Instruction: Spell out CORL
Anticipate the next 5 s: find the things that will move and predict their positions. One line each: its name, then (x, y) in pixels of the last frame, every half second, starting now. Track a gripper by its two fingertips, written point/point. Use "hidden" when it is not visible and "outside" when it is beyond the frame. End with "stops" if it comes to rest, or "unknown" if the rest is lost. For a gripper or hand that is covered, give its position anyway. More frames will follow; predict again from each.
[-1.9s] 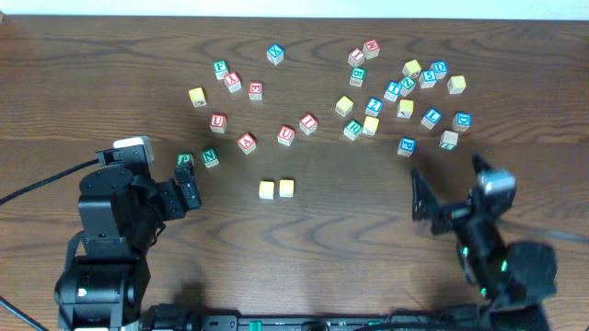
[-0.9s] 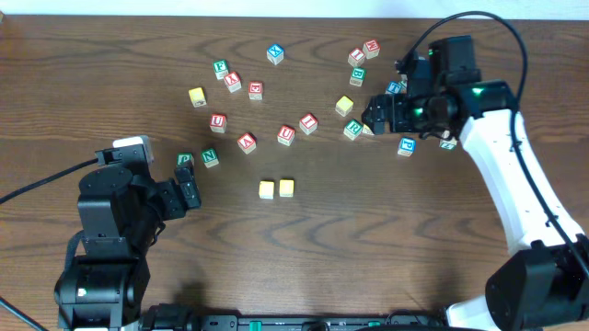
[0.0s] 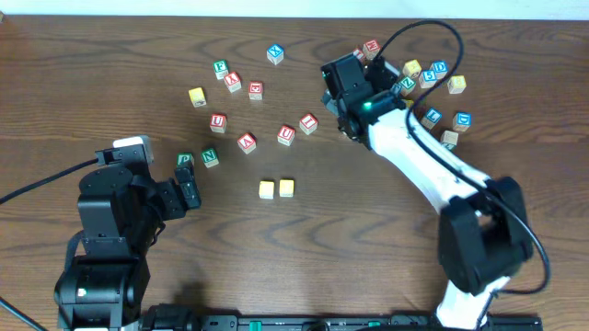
robot's right gripper: (339, 90)/(371, 114) (342, 103)/(370, 127) (337, 100)/(366, 125) (341, 112)/(367, 136) (346, 116)/(365, 136) (351, 121)/(366, 137) (354, 123)/(365, 135) (355, 127)/(364, 137) (357, 128)/(361, 133) (349, 126)/(354, 130) (330, 132)/(337, 133)

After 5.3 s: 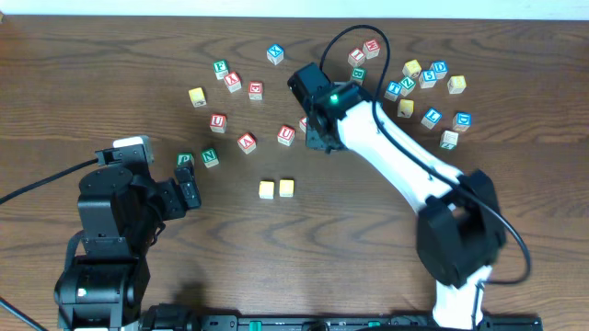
robot's right gripper: (329, 139)/(337, 139) (322, 190)/(330, 189) (313, 188)/(321, 187) (314, 187)/(321, 187) (310, 189)/(317, 189) (308, 193)/(315, 193) (305, 187)/(312, 187) (306, 187)/(314, 187) (306, 188)/(314, 188) (303, 188)/(317, 187) (302, 178)/(316, 177)

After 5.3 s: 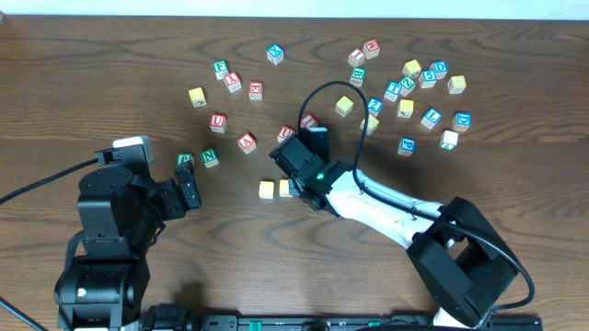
robot's right gripper: (304, 173)/(318, 172) (325, 146)/(352, 145) (338, 128)/(370, 128) (351, 174)/(351, 174) (328, 190)/(328, 190) (324, 194)/(324, 194) (316, 191)/(316, 191) (315, 195)/(315, 195) (314, 199)/(314, 199) (315, 194)/(315, 194) (311, 190)/(311, 190)

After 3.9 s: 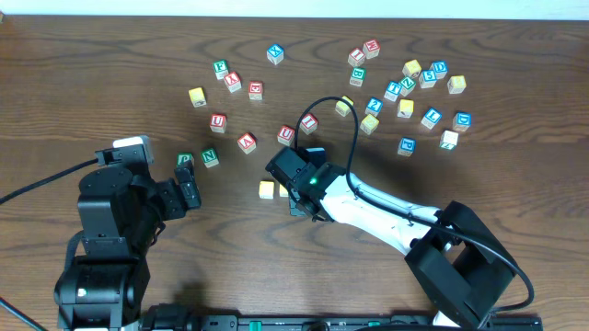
robot's right gripper: (313, 199)/(313, 199) (315, 195)/(315, 195) (312, 191)/(312, 191) (325, 184)/(325, 184) (355, 122)/(373, 125) (420, 95)/(438, 109) (424, 107)/(444, 127) (426, 113)/(442, 132) (427, 97)/(443, 118) (425, 100)/(443, 121) (430, 102)/(448, 122)

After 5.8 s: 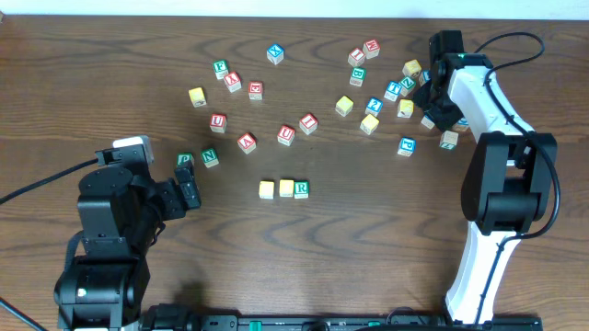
blue L block: (431, 118) (431, 118) (431, 118) (431, 118) (428, 116) (427, 116) (424, 111) (408, 116) hidden hidden hidden
robot's right gripper: (427, 107)/(443, 123) (424, 112)/(439, 128) (424, 111)/(437, 125) (425, 112)/(436, 124) (428, 110)/(435, 117) (429, 112)/(434, 117) (424, 106)/(430, 110) (407, 110)/(416, 113) (368, 157)/(377, 159) (347, 185)/(356, 187) (338, 191)/(346, 192)

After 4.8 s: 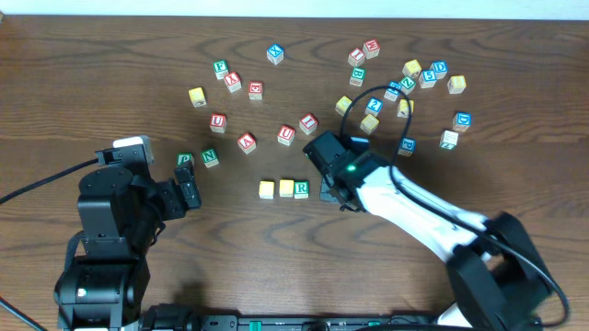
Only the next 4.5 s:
robot's right gripper: (341, 189)/(349, 190) (335, 188)/(343, 189) (330, 182)/(337, 183) (318, 185)/(326, 185) (317, 186)/(325, 186) (318, 188)/(326, 188) (310, 191)/(318, 190) (312, 191)/(319, 190) (314, 190)/(323, 189) (311, 190)/(327, 189)

